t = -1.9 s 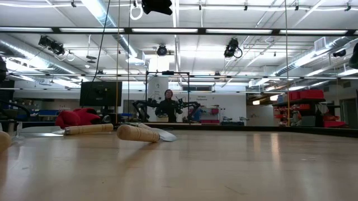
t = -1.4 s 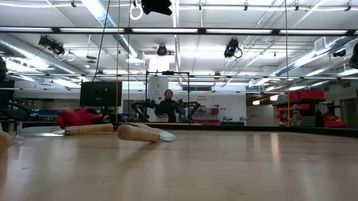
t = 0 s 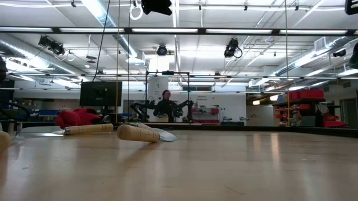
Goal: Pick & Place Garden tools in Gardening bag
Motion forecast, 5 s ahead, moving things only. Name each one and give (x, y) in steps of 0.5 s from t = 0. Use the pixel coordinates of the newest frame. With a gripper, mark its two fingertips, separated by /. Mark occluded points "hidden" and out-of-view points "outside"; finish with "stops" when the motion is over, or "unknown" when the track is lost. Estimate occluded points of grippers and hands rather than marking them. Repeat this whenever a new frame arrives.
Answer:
robot's left gripper: (171, 13)/(170, 5) (171, 13)/(170, 5) (171, 13)/(170, 5) (170, 14)/(170, 5) (178, 4)/outside (178, 1)/outside outside outside (153, 5)/outside (150, 16)/(151, 11) (152, 20)/(152, 15)

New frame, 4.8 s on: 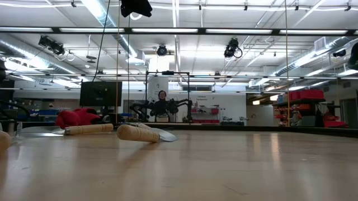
robot's left gripper: (150, 16)/(151, 11) (155, 27)/(154, 23) (159, 46)/(157, 42) (162, 75)/(153, 70) (162, 86)/(151, 82) (157, 97)/(143, 94) (159, 107)/(140, 104) (156, 125)/(138, 123) (160, 129)/(140, 128) (156, 135)/(136, 133) (154, 136)/(140, 136)

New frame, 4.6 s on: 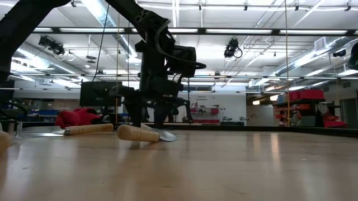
hand rake with wooden handle: (142, 128) (142, 129) (143, 129) (144, 129) (146, 124) (157, 106) (171, 83) (172, 62) (168, 47) hidden hidden
robot's left gripper: (154, 136)/(135, 135) (153, 136)/(141, 136) (151, 136)/(142, 136) (150, 136)/(143, 136) (151, 134)/(145, 133) (167, 108)/(162, 107) (185, 79)/(181, 78) (186, 69)/(183, 67) (176, 28)/(174, 25) outside outside

